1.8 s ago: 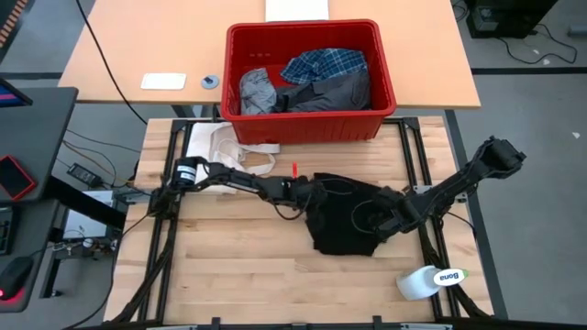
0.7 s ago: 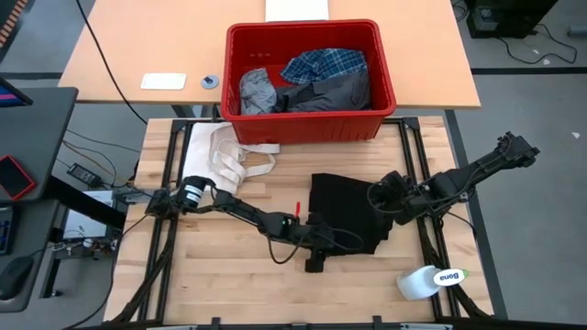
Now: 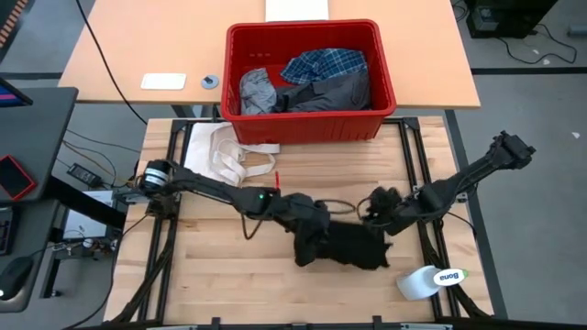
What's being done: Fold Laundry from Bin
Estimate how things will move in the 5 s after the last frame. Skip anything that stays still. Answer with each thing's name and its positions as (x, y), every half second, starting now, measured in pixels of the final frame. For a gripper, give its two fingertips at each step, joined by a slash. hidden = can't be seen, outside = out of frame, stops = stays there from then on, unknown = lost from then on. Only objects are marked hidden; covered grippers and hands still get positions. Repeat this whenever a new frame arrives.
black t-shirt: (346, 241) (329, 231) (314, 223) (305, 226) (296, 228) (289, 230) stops
robot's left gripper: (336, 245)/(336, 246) (334, 212)/(335, 213) (311, 208)/(311, 209) (289, 238)/(289, 239) (289, 177)/(291, 178) (292, 161)/(299, 170) (303, 180)/(307, 194) (312, 221)/(314, 233) (305, 217)/(307, 228) (311, 211)/(311, 211) (309, 200)/(309, 200)
robot's right gripper: (360, 219)/(365, 212) (353, 272)/(351, 268) (361, 242)/(362, 239) (361, 238)/(361, 235) (358, 233)/(359, 231) (356, 227)/(357, 224) (352, 219)/(354, 216) (350, 209)/(352, 206) (350, 209)/(351, 206) (344, 206)/(345, 201) (313, 203)/(315, 183)

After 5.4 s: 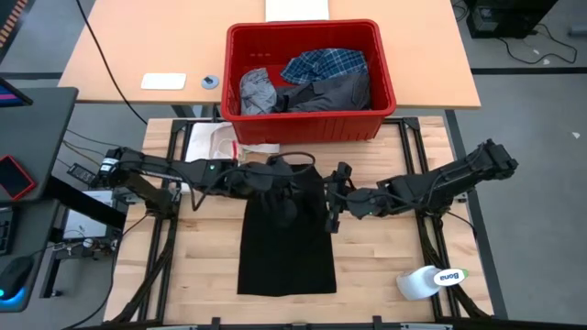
black t-shirt: (287, 233) (287, 233) (287, 232) (287, 230) (287, 230) (287, 230) (289, 230) (300, 219) (308, 222) (309, 239) (311, 239)
robot's left gripper: (308, 192)/(308, 193) (306, 190)/(306, 191) (281, 190)/(288, 199) (285, 238)/(295, 249) (290, 230)/(302, 235) (293, 211)/(305, 214) (291, 202)/(291, 203) (266, 161)/(266, 161) (263, 237)/(263, 237) (271, 207)/(271, 207) (275, 187)/(277, 190)
robot's right gripper: (308, 203)/(315, 181) (311, 196)/(315, 187) (324, 206)/(324, 206) (297, 168)/(298, 168) (300, 159)/(300, 159) (302, 160)/(302, 160) (313, 164)/(313, 163) (352, 163)/(351, 163) (395, 223)/(394, 223) (357, 194)/(357, 193) (345, 194)/(345, 193)

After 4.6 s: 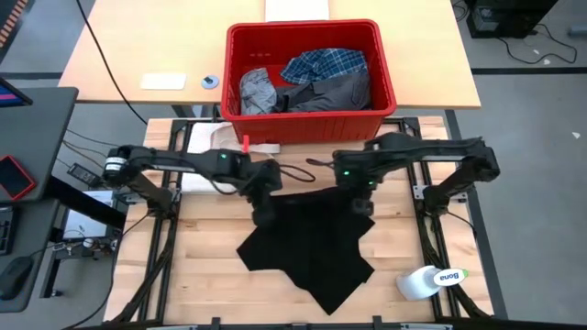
robot's left gripper: (271, 206)/(272, 207) (274, 179)/(278, 186) (269, 190)/(278, 204) (264, 245)/(265, 261) (265, 257)/(265, 267) (258, 256)/(258, 256) (263, 240)/(263, 240) (269, 234)/(269, 234) (280, 232)/(280, 232) (273, 199)/(273, 200) (303, 210)/(303, 210)
robot's right gripper: (355, 194)/(355, 194) (345, 191)/(346, 190) (354, 175)/(360, 168) (357, 173)/(364, 166) (355, 200)/(361, 192) (357, 209)/(362, 201) (371, 225)/(375, 217) (373, 227)/(375, 219) (369, 220)/(370, 220) (346, 204)/(346, 204) (318, 208)/(318, 207)

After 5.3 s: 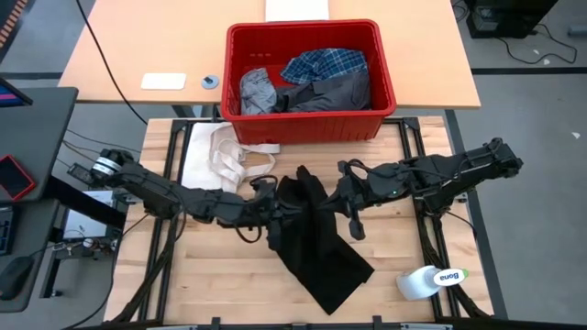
robot's left gripper: (309, 212)/(309, 212) (309, 211)/(309, 211) (309, 212)/(309, 212) (309, 213)/(310, 214) (309, 208)/(309, 209) (308, 203)/(308, 204) (307, 207)/(307, 208) (300, 236)/(300, 237) (300, 246)/(300, 247) (298, 257)/(299, 258) (288, 266)/(289, 267)
robot's right gripper: (317, 208)/(317, 208) (312, 210)/(312, 210) (312, 204)/(312, 203) (303, 209)/(303, 208) (304, 213)/(304, 207) (310, 224)/(311, 215) (306, 221)/(307, 212) (314, 229)/(315, 221) (321, 255)/(320, 247) (315, 268)/(315, 261) (311, 269)/(315, 262)

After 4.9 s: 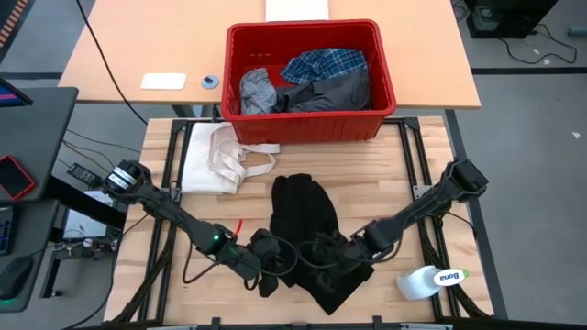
robot's right gripper: (312, 270)/(315, 263) (312, 259)/(318, 253) (305, 264)/(313, 256) (305, 263)/(306, 262) (306, 276)/(307, 275) (300, 269)/(300, 269) (298, 267)/(299, 267) (298, 266)/(300, 264) (296, 267)/(302, 265) (293, 260)/(298, 260) (296, 259)/(298, 258)

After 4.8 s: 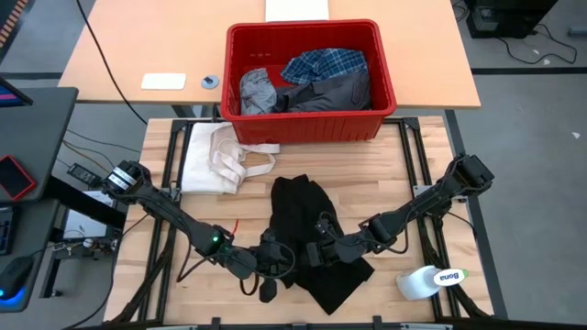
black t-shirt: (315, 244) (315, 244) (315, 244) (316, 245) (316, 248) (316, 250) (316, 250) (316, 250) (320, 233) (323, 215) (333, 198)
robot's left gripper: (298, 268)/(298, 269) (299, 264)/(299, 266) (293, 262)/(294, 276) (267, 255)/(268, 267) (279, 214)/(279, 226) (275, 191)/(274, 201) (282, 191)/(279, 201) (278, 199)/(278, 200) (279, 191)/(279, 191) (249, 136)/(249, 136) (204, 118)/(204, 119)
robot's right gripper: (295, 259)/(299, 258) (296, 258)/(297, 258) (297, 260)/(298, 260) (316, 270)/(316, 270) (339, 280)/(339, 280) (349, 285)/(349, 284) (348, 283)/(348, 283) (346, 281)/(346, 281) (360, 269)/(360, 269) (411, 242)/(410, 242) (471, 189)/(470, 189)

